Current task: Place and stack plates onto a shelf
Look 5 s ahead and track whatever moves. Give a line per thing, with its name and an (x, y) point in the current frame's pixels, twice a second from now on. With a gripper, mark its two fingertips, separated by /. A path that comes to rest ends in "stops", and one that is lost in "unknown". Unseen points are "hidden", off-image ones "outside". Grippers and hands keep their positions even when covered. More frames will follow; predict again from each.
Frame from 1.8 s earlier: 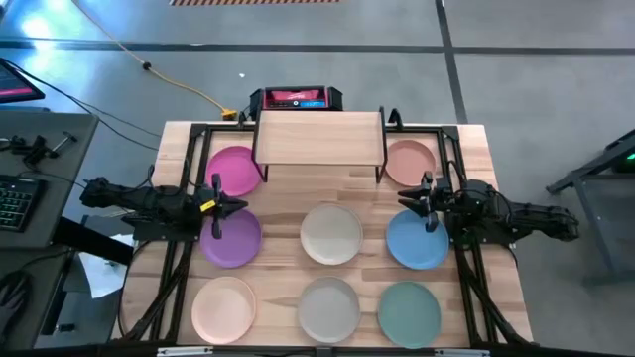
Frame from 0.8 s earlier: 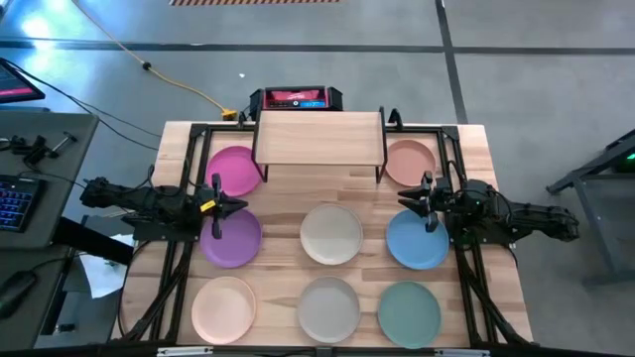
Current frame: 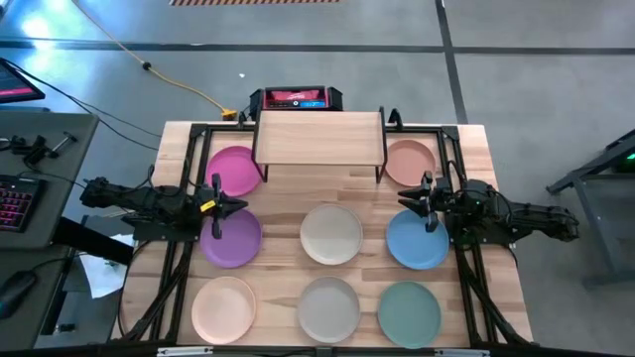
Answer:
robot's left gripper: (248, 204)/(248, 204) (247, 202)/(247, 203) (247, 202)/(247, 202) (241, 185)/(241, 185) (213, 162)/(213, 162) (203, 143)/(203, 143) (215, 138)/(215, 139) (233, 154)/(233, 154) (234, 155)/(234, 155) (238, 157)/(238, 157) (239, 160)/(239, 160)
robot's right gripper: (397, 200)/(397, 195) (397, 200)/(397, 195) (398, 197)/(398, 192) (409, 187)/(406, 183) (443, 160)/(440, 155) (432, 146)/(435, 140) (421, 163)/(424, 156) (410, 189)/(412, 182) (406, 192)/(408, 186) (397, 191)/(399, 185) (394, 185)/(396, 179)

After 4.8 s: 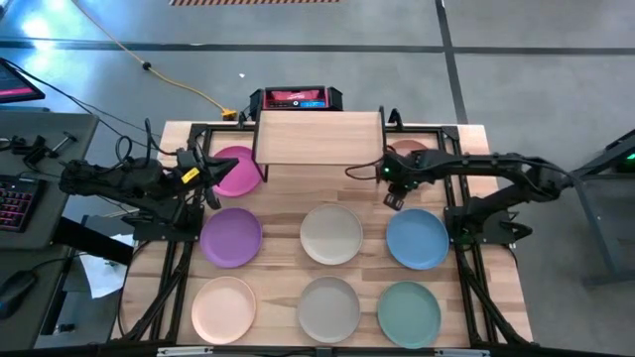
robot's right gripper: (393, 189)/(395, 184) (394, 185)/(397, 180) (404, 193)/(406, 187) (412, 193)/(413, 187) (418, 188)/(421, 183) (420, 163)/(426, 161) (421, 124)/(427, 123) (419, 135)/(425, 133) (418, 137)/(424, 137) stops

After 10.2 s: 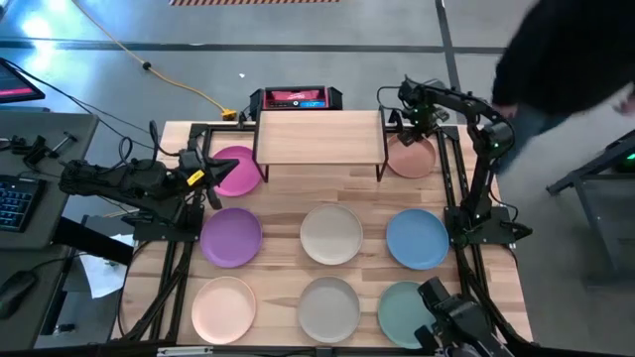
salmon pink plate: (411, 156) (411, 156) (410, 155) (410, 155) (409, 154) (408, 154) (408, 153) (410, 151) (413, 146) (415, 141) (414, 136)
robot's right gripper: (420, 143)/(426, 139) (420, 142)/(426, 138) (421, 143)/(427, 139) (425, 144)/(427, 142) (429, 146)/(429, 146) (428, 144)/(428, 144) (427, 141)/(427, 141) (433, 138)/(433, 138) (435, 132)/(435, 132) (437, 128)/(437, 128) (438, 124)/(438, 124)

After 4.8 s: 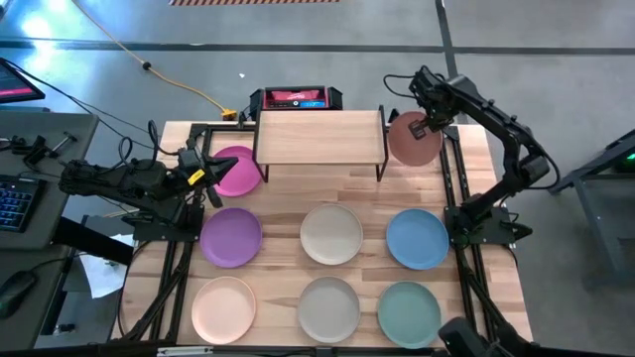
salmon pink plate: (415, 139) (414, 131) (413, 119) (416, 90) (406, 72) (376, 91) (356, 116) (351, 128) (353, 129) (353, 129) (348, 131)
robot's right gripper: (438, 126)/(438, 126) (439, 122)/(439, 122) (438, 116)/(438, 116) (446, 86)/(446, 86) (446, 64)/(446, 64) (402, 83)/(402, 83) (375, 105)/(375, 105) (373, 115)/(373, 115) (373, 111)/(373, 111) (373, 109)/(375, 108) (372, 107)/(375, 105)

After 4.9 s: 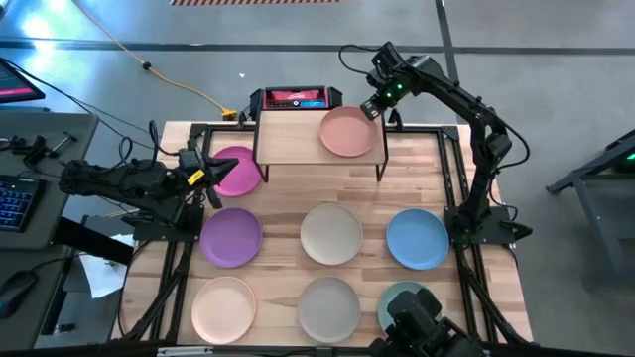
robot's left gripper: (239, 160)/(239, 160) (239, 160)/(239, 160) (257, 169)/(257, 169) (286, 194)/(286, 194) (270, 230)/(271, 234) (259, 265)/(263, 267) (253, 294)/(258, 295) (252, 301)/(257, 301) (224, 289)/(229, 290) (212, 263)/(215, 267) (216, 266)/(219, 270)
robot's right gripper: (373, 109)/(376, 106) (373, 94)/(376, 92) (378, 103)/(380, 101) (365, 122)/(368, 119) (362, 129)/(365, 126) stops

